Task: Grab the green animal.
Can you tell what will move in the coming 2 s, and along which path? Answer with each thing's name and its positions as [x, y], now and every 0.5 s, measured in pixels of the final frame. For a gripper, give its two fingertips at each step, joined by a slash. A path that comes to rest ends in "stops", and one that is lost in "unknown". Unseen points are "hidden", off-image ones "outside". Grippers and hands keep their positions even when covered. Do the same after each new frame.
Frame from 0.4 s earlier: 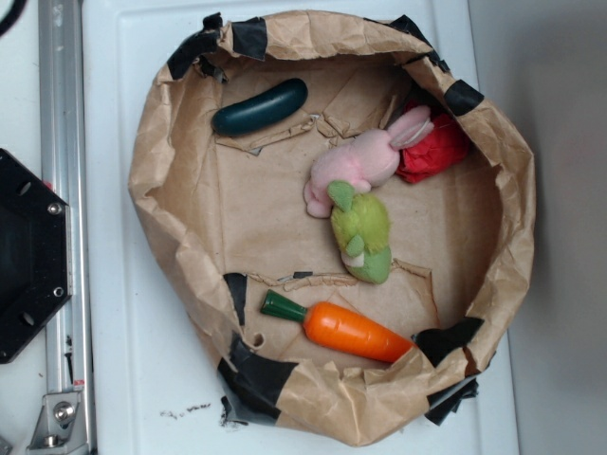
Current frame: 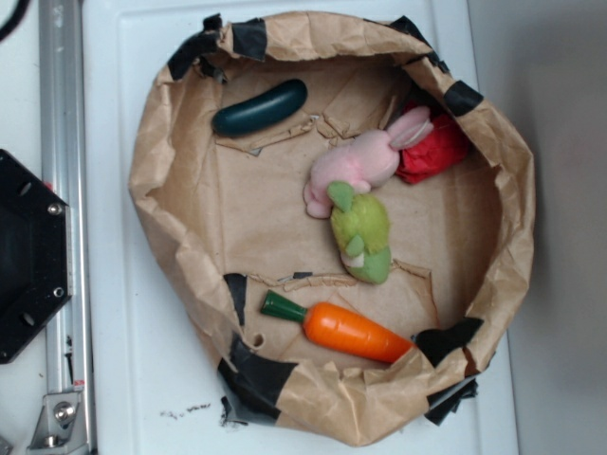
black robot gripper: outside [270, 280]/[455, 223] [299, 258]/[438, 216] [299, 258]/[425, 218] [299, 258]/[417, 220]

